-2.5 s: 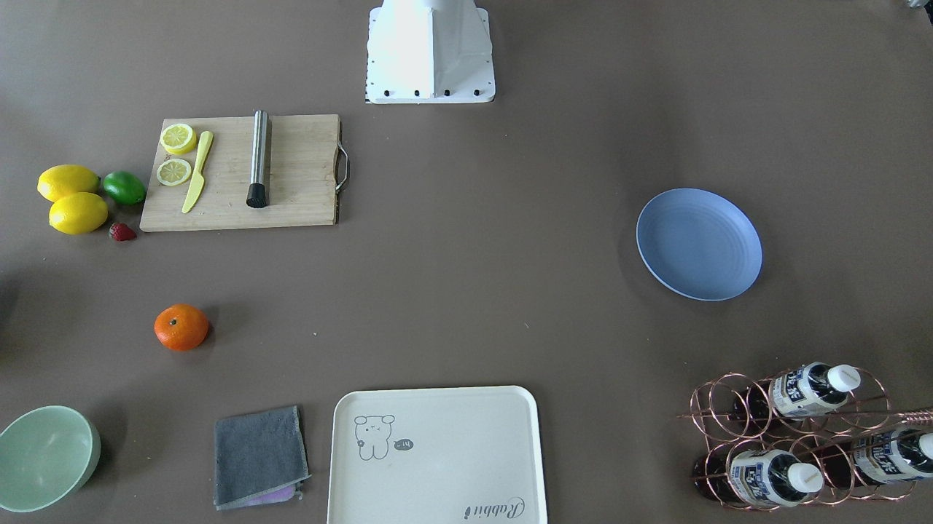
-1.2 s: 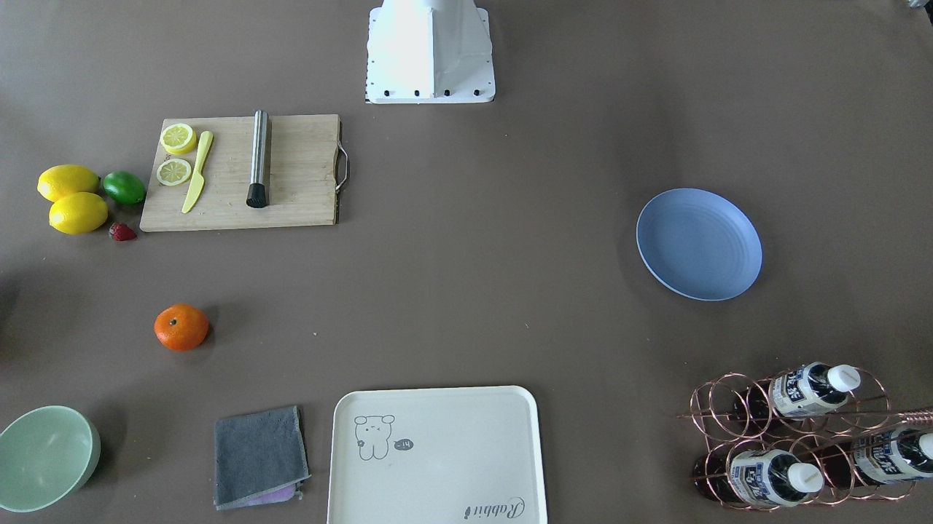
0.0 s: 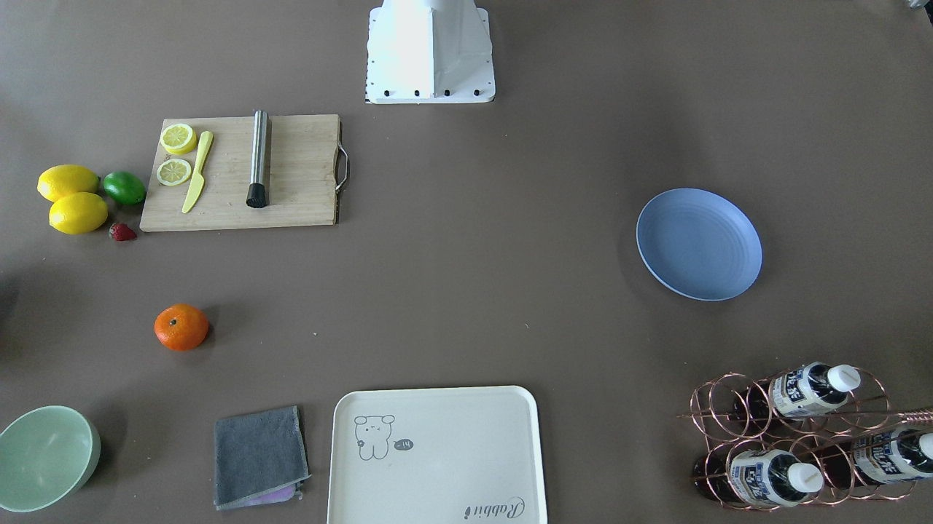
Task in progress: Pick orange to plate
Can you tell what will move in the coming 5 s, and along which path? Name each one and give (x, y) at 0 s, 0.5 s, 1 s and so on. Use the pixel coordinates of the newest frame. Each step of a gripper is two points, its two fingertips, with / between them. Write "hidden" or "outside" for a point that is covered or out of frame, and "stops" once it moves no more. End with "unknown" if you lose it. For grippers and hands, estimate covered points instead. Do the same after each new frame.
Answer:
blue plate: (698, 245) (698, 245) (698, 245) (697, 244) (694, 244) (680, 244) (633, 249) (541, 255) (450, 261) (426, 268) (429, 271)
robot's left gripper: outside outside/(891, 201) (835, 224)/(793, 219) (800, 248)/(761, 245) (781, 261)/(744, 256) (741, 257)/(730, 255) (698, 252)/(696, 251) (567, 260)/(565, 260) (488, 257)/(486, 257) (495, 262)/(493, 262) (560, 265)/(517, 261)
robot's right gripper: outside outside (19, 234)/outside (32, 236)/outside (34, 237)/outside (34, 237)/outside (35, 236)/outside (36, 236)/outside (36, 236)/outside (37, 236)/outside (57, 244)/outside

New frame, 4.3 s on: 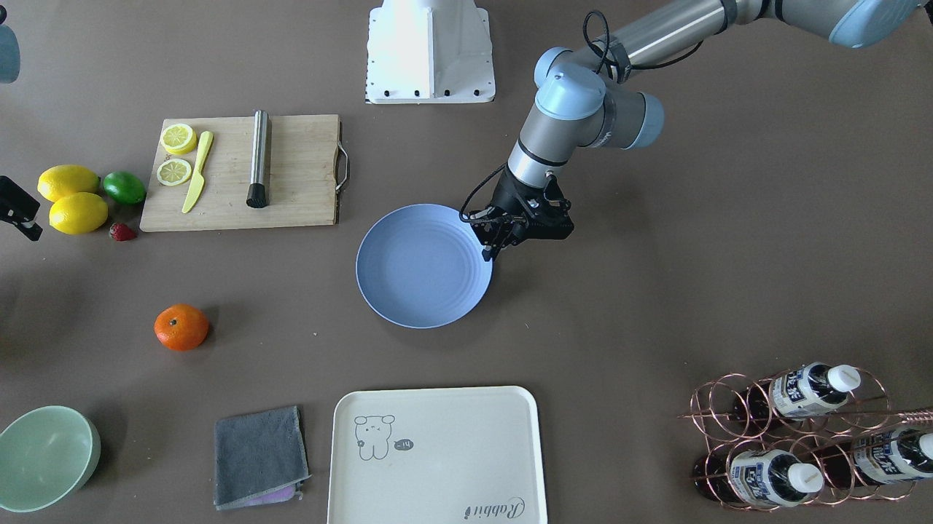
orange: (181, 327) (181, 327) (181, 327) (181, 327) (181, 327) (181, 327) (181, 328) (184, 329) (227, 320) (307, 304) (386, 277)
robot's left gripper: (490, 259)/(488, 259) (520, 264)/(493, 262) (656, 264)/(607, 258) (873, 239)/(821, 226) (915, 214)/(866, 204) (916, 209)/(868, 199) (916, 204)/(869, 194) stops
robot's right gripper: (36, 236)/outside (41, 238)/outside (107, 256)/(45, 262) (200, 287)/(142, 290) (211, 310)/(153, 312) (206, 320)/(148, 324) (211, 320)/(154, 325) (214, 326)/(161, 331) (222, 327)/(177, 331) (323, 308)/(278, 305) (427, 282)/(386, 274)

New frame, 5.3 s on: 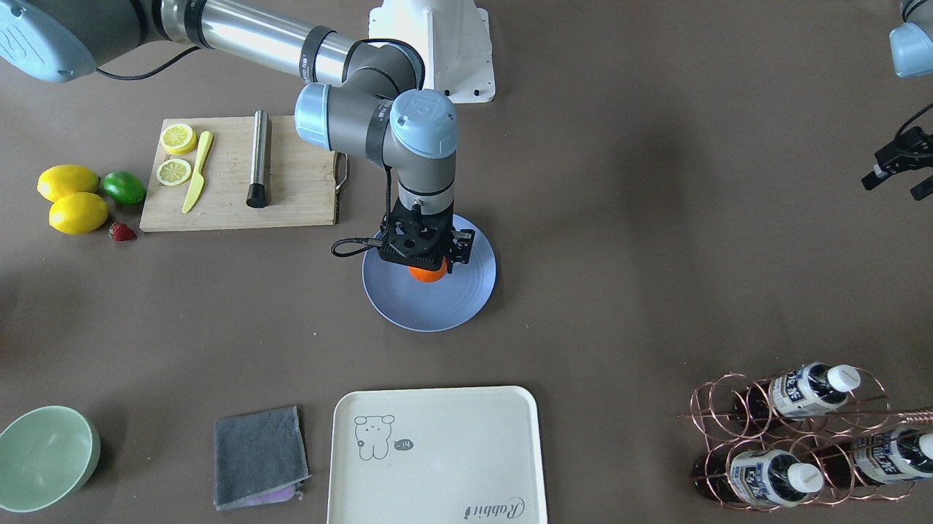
robot's left gripper: (914, 196)/(868, 186) (914, 193)/(868, 183) (914, 190)/(869, 182) outside/(891, 168) outside outside stops
robot's right gripper: (447, 271)/(407, 262) (458, 267)/(408, 258) (446, 268)/(390, 260) (314, 285)/(250, 283) (115, 280)/(40, 286) outside outside outside stops

